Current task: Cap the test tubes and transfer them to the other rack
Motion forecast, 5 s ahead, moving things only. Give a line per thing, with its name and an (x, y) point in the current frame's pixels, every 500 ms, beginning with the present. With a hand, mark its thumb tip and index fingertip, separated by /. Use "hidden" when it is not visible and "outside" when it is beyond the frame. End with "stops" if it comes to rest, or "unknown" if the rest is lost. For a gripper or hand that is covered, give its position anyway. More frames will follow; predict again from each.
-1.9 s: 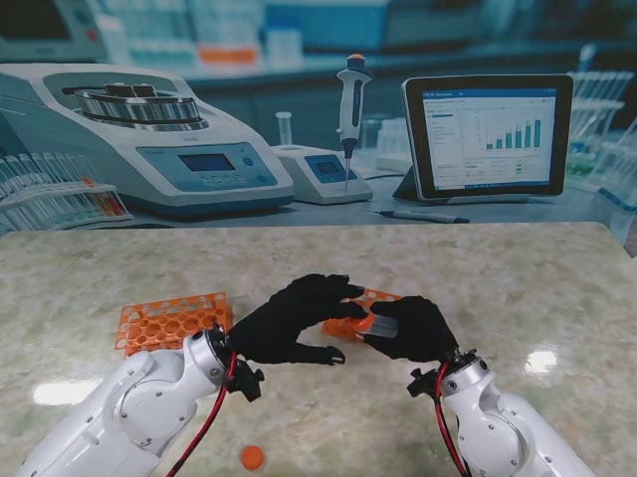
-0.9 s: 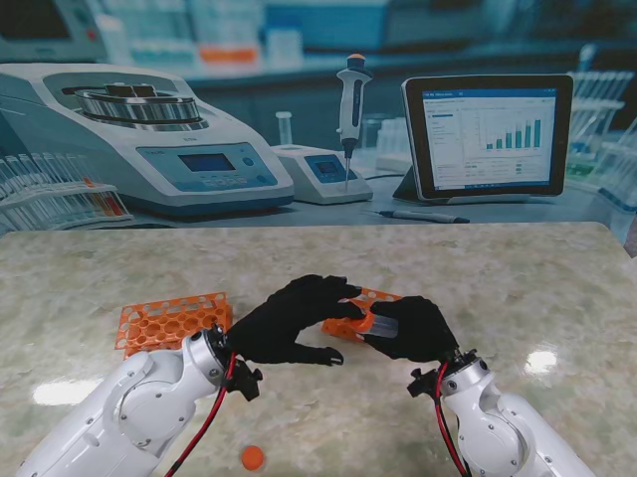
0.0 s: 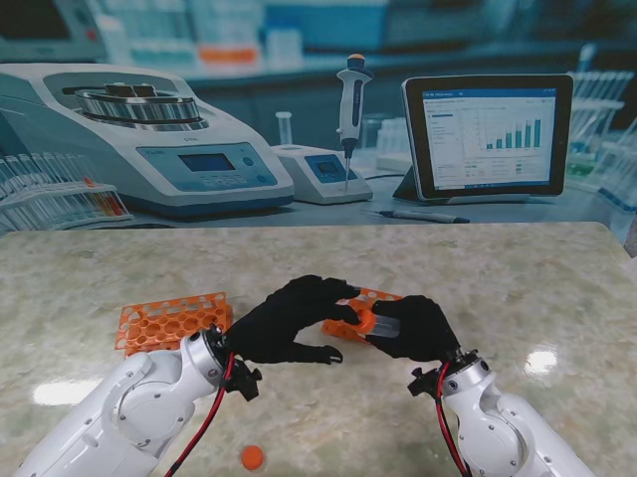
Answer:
left black-gloved robot hand: (339, 358)/(357, 321) (339, 356)/(356, 322) (341, 351)/(358, 318) (344, 348)/(363, 307) (348, 349)/(368, 303) (352, 347)/(371, 304) (354, 344)/(372, 305) (354, 345)/(372, 306) (354, 345)/(371, 306) (356, 342)/(372, 306) (359, 339)/(373, 305)

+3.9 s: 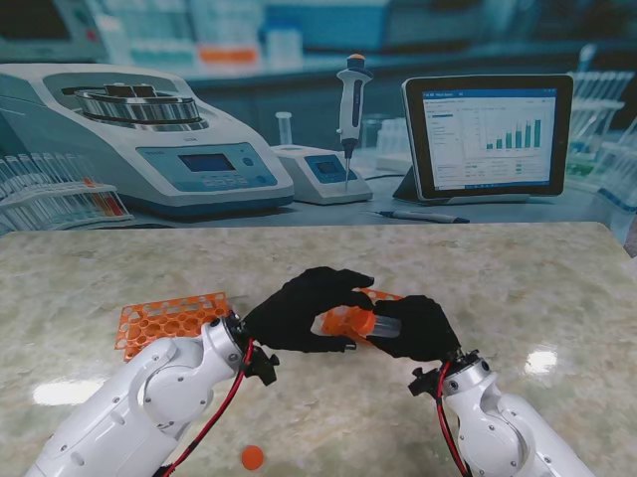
left black-gloved robot hand: (353, 346)/(371, 306) (356, 343)/(372, 306) (358, 339)/(373, 305) (361, 337)/(373, 305) (362, 336)/(374, 305) (363, 336)/(375, 305) (363, 334)/(375, 304) (363, 332)/(374, 301) stops

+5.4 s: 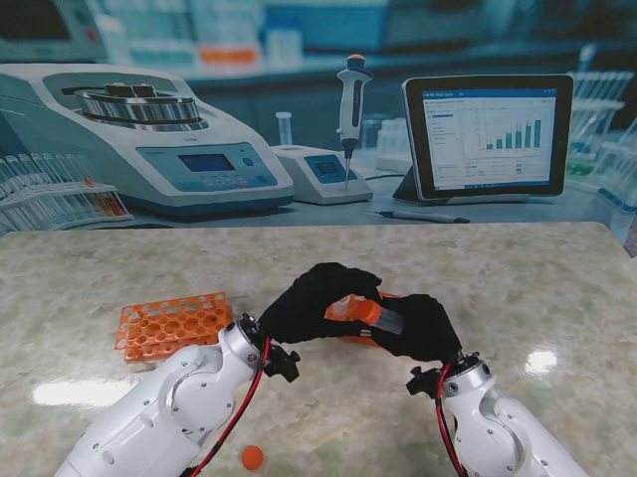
left black-gloved robot hand: (368, 330)/(378, 298) (368, 331)/(379, 300) (367, 330)/(378, 299) (368, 328)/(379, 298) (368, 328)/(380, 298) (368, 328)/(380, 297) (367, 332)/(379, 300) (363, 336)/(380, 303) (359, 341)/(379, 302) stops

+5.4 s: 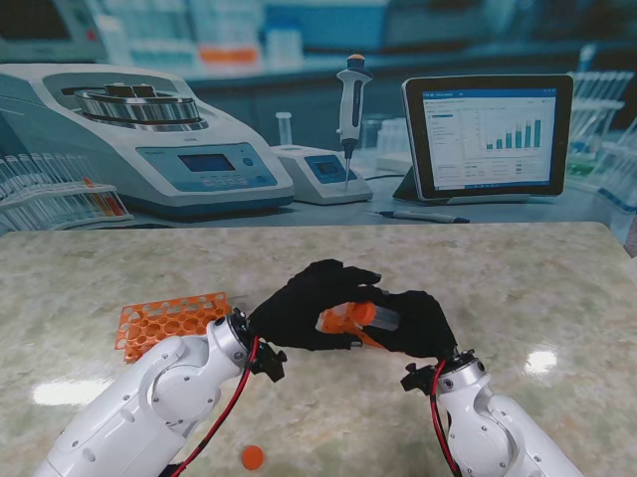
left black-gloved robot hand: (359, 342)/(381, 294) (358, 335)/(379, 290) (349, 334)/(364, 289) (348, 335)/(365, 291) (350, 331)/(364, 291) (353, 325)/(362, 292) (354, 324)/(364, 294) (353, 323)/(368, 296) (350, 320)/(368, 304) (347, 317)/(365, 317) (344, 315)/(362, 328)

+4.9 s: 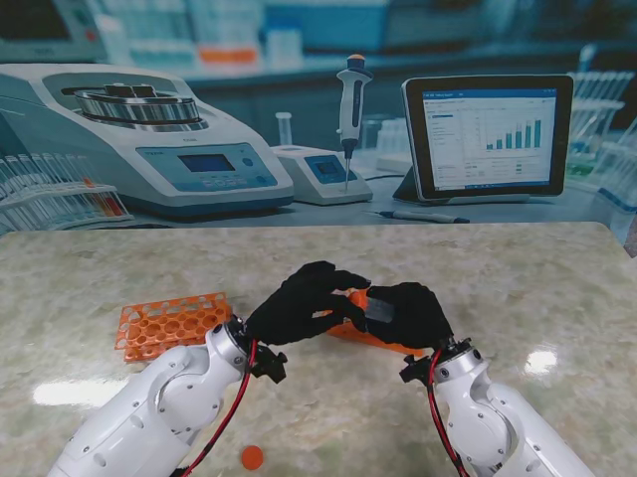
left black-gloved robot hand: (344, 315)/(363, 327) (344, 320)/(361, 325) (346, 325)/(362, 316) (353, 321)/(370, 293) (354, 321)/(372, 287) (355, 321)/(371, 288) (356, 321)/(371, 290) (356, 321)/(370, 290) (356, 322)/(372, 292) (351, 316)/(372, 296) (342, 306)/(371, 300)

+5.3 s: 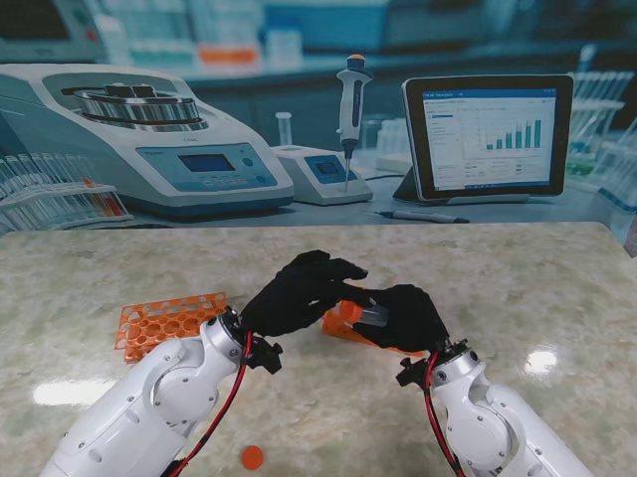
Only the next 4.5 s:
left black-gloved robot hand: (336, 299)/(370, 303) (339, 299)/(364, 284) (342, 314)/(361, 282) (347, 321)/(359, 285) (346, 320)/(358, 281) (346, 326)/(359, 284) (346, 325)/(357, 284) (347, 321)/(356, 287) (347, 322)/(358, 289) (347, 324)/(361, 292)

